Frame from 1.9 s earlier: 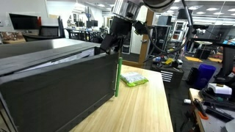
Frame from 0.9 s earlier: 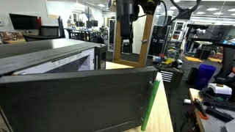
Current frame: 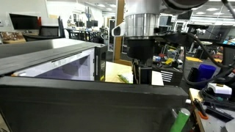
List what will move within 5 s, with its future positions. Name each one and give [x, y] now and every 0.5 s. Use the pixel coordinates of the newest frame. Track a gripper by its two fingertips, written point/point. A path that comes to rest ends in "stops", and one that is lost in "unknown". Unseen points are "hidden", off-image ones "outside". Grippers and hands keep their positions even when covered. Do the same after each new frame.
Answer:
black microwave door with green handle: [89, 112] [89, 115] [88, 117] stops
green and white snack bag: [133, 79] [133, 79] [133, 79] [133, 79] [133, 79] [133, 79] [133, 79] [133, 79] [132, 79] [127, 76] [127, 77]
gripper: [136, 84]/[141, 99] [136, 87]/[141, 106] [140, 76]/[140, 90] [143, 69]/[142, 81] [146, 68]/[147, 79] [142, 68]/[144, 80] [139, 70]/[141, 81] [140, 71]/[144, 82] [139, 73]/[142, 83] [134, 74]/[136, 82] [134, 78]/[135, 82]

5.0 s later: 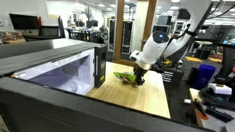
green and white snack bag: [127, 77] [131, 84] [127, 85] [116, 76] [104, 70] [94, 72] [84, 81] [79, 93] [73, 93] [60, 86] [62, 82]
gripper: [134, 78]/[135, 82] [141, 85]/[143, 90] [135, 85]/[137, 90] [124, 77]/[127, 82] [112, 72]/[115, 78] [107, 73]/[110, 79] [92, 72]/[95, 79] [87, 90]/[89, 97] [80, 91]/[82, 98] [74, 82]/[75, 90] [76, 75]/[76, 83]

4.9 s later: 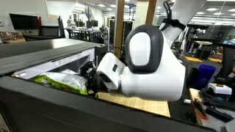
green and white snack bag: [61, 82] [71, 78] [71, 79] [71, 81] [72, 83] [73, 84] stops
gripper: [75, 76]/[76, 84] [81, 71]/[81, 77] [81, 71]/[80, 78] [79, 72]/[78, 78] [83, 66]/[81, 81] [84, 70]/[83, 88] [97, 63]/[99, 79] [113, 61]/[117, 75] [127, 64]/[134, 75] [145, 76]/[150, 87] [153, 74]/[154, 85]

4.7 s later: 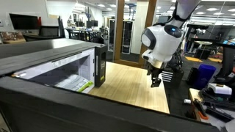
gripper: [148, 75]/[152, 86] [154, 74]/[154, 84] [157, 76]/[152, 84] [159, 84]/[152, 90] [156, 92]/[150, 97] [155, 96]/[149, 103] [155, 93]/[150, 102] [155, 90]/[151, 100] [153, 87]/[149, 95] [151, 85]/[146, 93] [150, 86]/[146, 94]

